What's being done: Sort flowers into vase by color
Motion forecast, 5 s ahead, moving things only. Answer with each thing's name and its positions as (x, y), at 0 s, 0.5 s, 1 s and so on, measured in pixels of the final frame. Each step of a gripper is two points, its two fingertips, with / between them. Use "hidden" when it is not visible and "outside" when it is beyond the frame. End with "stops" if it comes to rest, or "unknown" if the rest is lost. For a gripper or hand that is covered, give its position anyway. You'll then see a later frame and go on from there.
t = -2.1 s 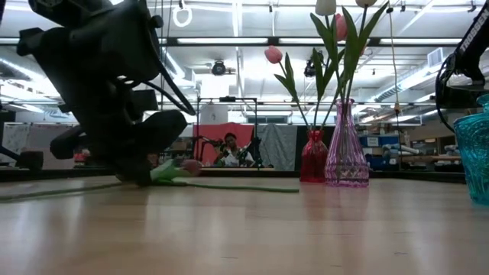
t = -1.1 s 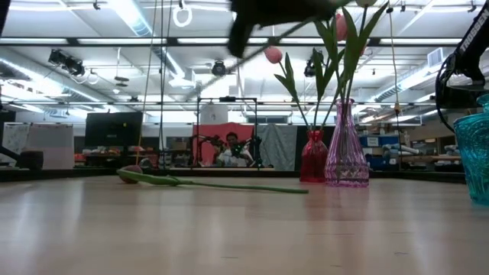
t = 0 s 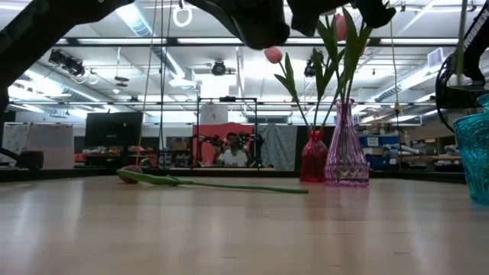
pink tulip with green stem: (461, 40) (472, 40) (475, 38) (427, 23) (410, 36) hidden hidden hidden hidden hidden hidden

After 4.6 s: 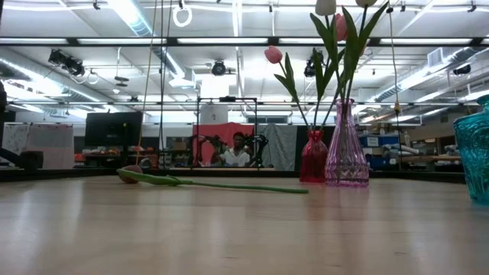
teal glass vase: (487, 153) (487, 153) (487, 153) (487, 153) (487, 153) (487, 153) (487, 153) (487, 153) (480, 153) (445, 154) (409, 154)
robot's right gripper: outside outside outside outside (411, 43)/(407, 50) (478, 94)/(473, 98) outside outside outside outside (453, 162)/(449, 177)

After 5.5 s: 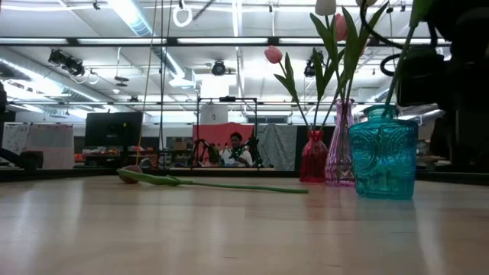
pink tulip with green stem: (204, 9) (229, 3) (265, 9) (274, 5) (275, 5) (286, 6) (300, 7) (307, 8) (308, 8) hidden hidden
tulip with leafy green stem: (401, 58) (401, 58) (401, 58) (401, 58) (401, 58) (392, 58) (390, 58) (394, 58) (396, 58) (400, 58) (400, 58)
robot's right gripper: (466, 144)/(459, 163) (419, 56)/(413, 73) outside outside outside outside outside outside outside outside outside

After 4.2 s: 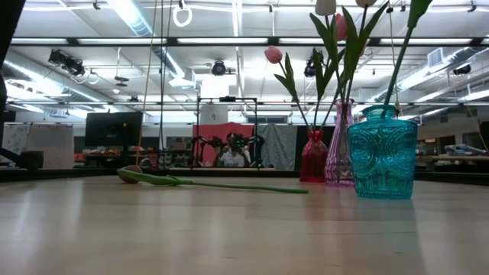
pink tulip with green stem: hidden hidden hidden (411, 17) (415, 18) (415, 20) (411, 24) (408, 28) (402, 31) (407, 32) (407, 37)
teal glass vase: (382, 154) (382, 154) (382, 154) (382, 154) (382, 154) (382, 154) (381, 154) (379, 154) (383, 154) (390, 154) (394, 154)
tulip with leafy green stem: (400, 58) (400, 58) (401, 58) (401, 58) (402, 58) (404, 58) (399, 57) (394, 56) (389, 55) (385, 55) (381, 55)
robot's left gripper: outside outside outside (395, 47)/(417, 36) (401, 44)/(423, 34) (421, 34)/(426, 30) (412, 18)/(413, 17) outside outside outside outside

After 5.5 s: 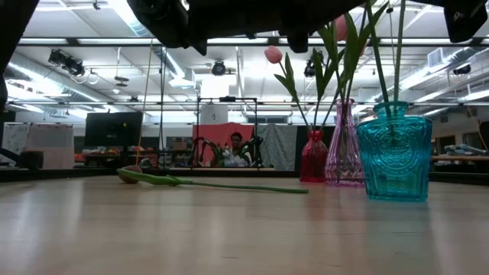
pink tulip with green stem: (400, 50) (415, 52) stops
pink tulip with green stem: (191, 183) (191, 183) (191, 183) (191, 183) (191, 183) (191, 183) (191, 183) (178, 146) (212, 34) (235, 20) (263, 11)
tulip with leafy green stem: (377, 55) (368, 58) stops
robot's left gripper: outside (365, 19)/(368, 8) (329, 10)/outside (269, 49)/(258, 36) (215, 98)/(204, 95) (190, 154)/(182, 162) (194, 184)/(186, 190) (181, 145)/(181, 145) (223, 19)/(223, 19) outside outside
robot's right gripper: outside outside outside/(405, 3) outside outside outside outside outside outside outside outside

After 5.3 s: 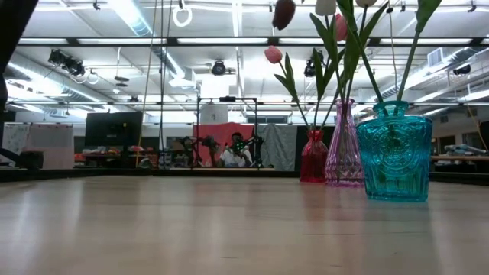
pink tulip with green stem: (284, 11) (294, 8) (293, 11) (293, 13) (293, 13) (311, 10) (342, 6) (365, 3) (360, 4) (356, 5) (353, 5)

